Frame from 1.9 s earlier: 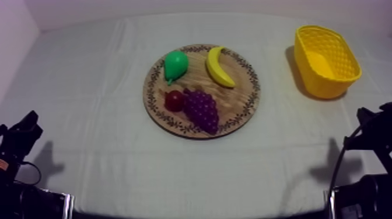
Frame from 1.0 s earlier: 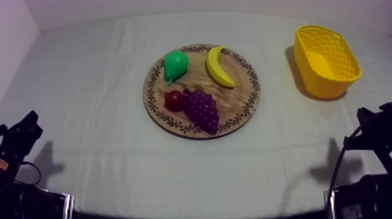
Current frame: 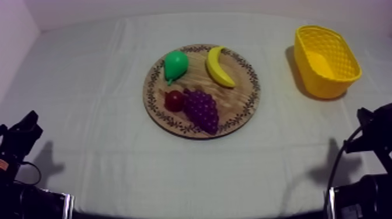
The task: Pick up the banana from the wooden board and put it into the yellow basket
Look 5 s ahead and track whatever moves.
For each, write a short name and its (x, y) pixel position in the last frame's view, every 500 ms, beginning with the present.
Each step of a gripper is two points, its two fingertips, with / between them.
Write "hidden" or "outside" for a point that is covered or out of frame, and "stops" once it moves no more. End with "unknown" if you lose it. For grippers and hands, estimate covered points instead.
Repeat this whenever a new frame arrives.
robot's right gripper: (360, 112)/(360, 112) (362, 87)/(363, 87) (341, 33)/(341, 33) outside outside (241, 16)/(242, 16) (223, 26)/(256, 19) (216, 43)/(248, 35) (206, 61)/(235, 53) (199, 72)/(225, 63) (202, 69)/(219, 64)

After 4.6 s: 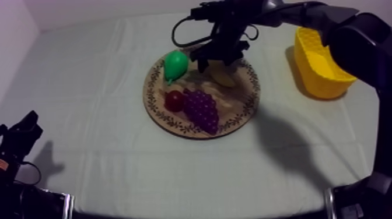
yellow banana: (217, 68) (220, 67) (222, 65) (250, 42) (284, 22) (316, 40) (347, 58) (336, 57) (321, 68) stops
robot's right gripper: (199, 72)/(224, 64) (203, 68)/(218, 63) (206, 68)/(218, 64) (224, 39)/(236, 36) (279, 12)/(292, 13) (326, 32)/(338, 34) (332, 50)/(343, 52) (323, 50)/(334, 52) (320, 45)/(334, 48) (337, 45)/(338, 45) (358, 59)/(358, 59)

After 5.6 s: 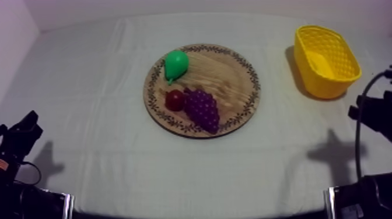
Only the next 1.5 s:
robot's right gripper: (359, 98)/(359, 98) (359, 111)/(360, 111) stops

